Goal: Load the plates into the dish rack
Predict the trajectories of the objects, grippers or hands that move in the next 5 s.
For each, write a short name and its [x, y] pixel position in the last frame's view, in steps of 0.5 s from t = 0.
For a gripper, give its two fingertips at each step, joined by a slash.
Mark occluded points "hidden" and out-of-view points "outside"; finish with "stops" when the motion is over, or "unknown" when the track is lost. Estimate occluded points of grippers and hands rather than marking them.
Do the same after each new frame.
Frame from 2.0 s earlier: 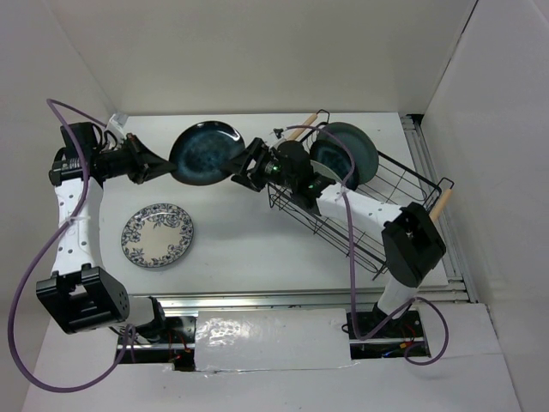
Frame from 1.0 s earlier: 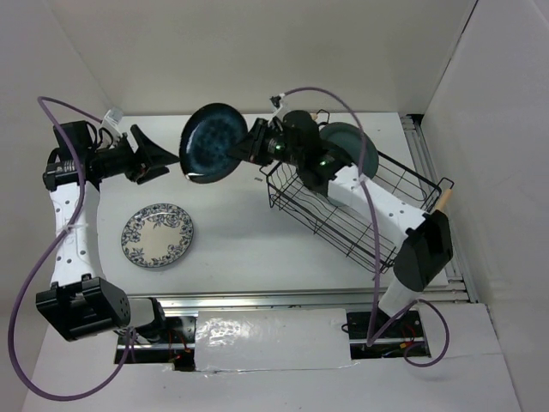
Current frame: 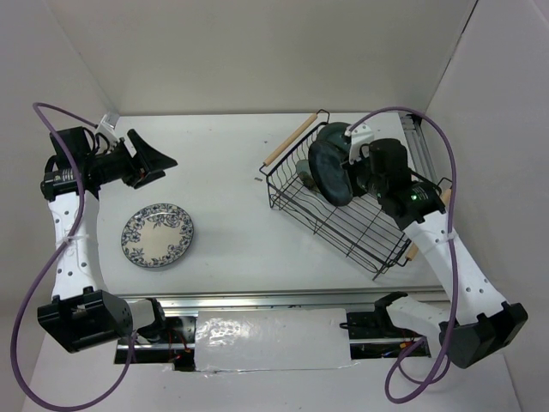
dark blue glazed plate: [331, 173] [325, 171] [320, 175] [319, 179] [319, 183] [316, 186] stops
robot's left gripper: [164, 172]/[176, 161] [165, 172]/[176, 161] [165, 173]/[176, 162] [165, 175]/[176, 164] [164, 175]/[176, 164] [163, 177]/[174, 165] [163, 177]/[174, 165] [163, 177]/[174, 165] [163, 185]/[175, 172] [138, 224]/[150, 202] [143, 264]/[148, 237]
robot's right gripper: [344, 176]/[349, 174] [336, 173]/[340, 171] [333, 177]/[337, 174] [332, 180]/[335, 177] [330, 182]/[333, 180] [328, 185]/[331, 182] [323, 186]/[331, 180] [319, 183]/[331, 174] [313, 174]/[330, 162] [287, 172]/[305, 157] [259, 191]/[275, 173]

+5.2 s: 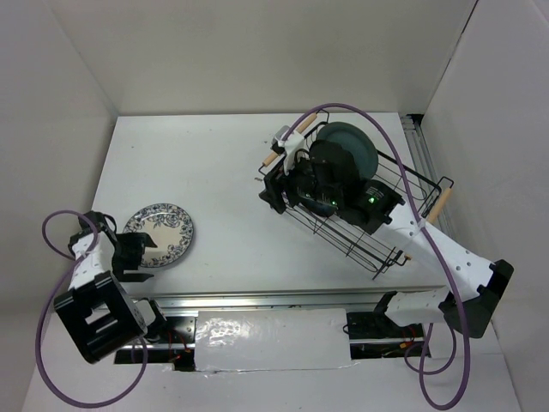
white plate with blue floral rim: [157, 235] [160, 225] [163, 213] [165, 207] [165, 204] [166, 197] [174, 180] [184, 161] [192, 158] [210, 150] [292, 129]
robot's left gripper: [151, 274]/[154, 248] [158, 265]/[161, 248] [166, 240]/[171, 218] [154, 244]/[157, 224] [154, 220]/[154, 220] [149, 217]/[149, 217] [149, 199]/[149, 199] [156, 180]/[156, 180] [161, 177]/[161, 177] [159, 176]/[167, 166] [157, 172]/[165, 162]
robot's right gripper: [260, 194]/[276, 176] [260, 194]/[276, 176] [258, 198]/[275, 179] [256, 199]/[273, 180] [257, 198]/[274, 180] [256, 198]/[273, 180] [227, 179]/[253, 156] [218, 145]/[239, 133] [212, 159]/[218, 157] [228, 149]/[231, 148] [325, 136]/[329, 134]

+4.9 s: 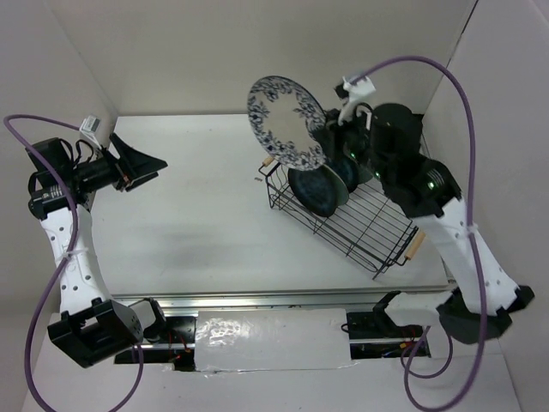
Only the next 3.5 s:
white plate with blue floral rim: [289, 123] [313, 177] [311, 184] [310, 193] [309, 196] [304, 198] stops
robot's left gripper: [157, 172]/[165, 162] [161, 182]/[168, 169] stops
robot's right gripper: [314, 130]/[318, 128] [333, 177]/[336, 175] [331, 182]/[334, 180] [327, 190]/[330, 188] [325, 194]/[327, 192] [316, 192]/[330, 180] [320, 167]/[345, 153] [366, 162]/[401, 169]

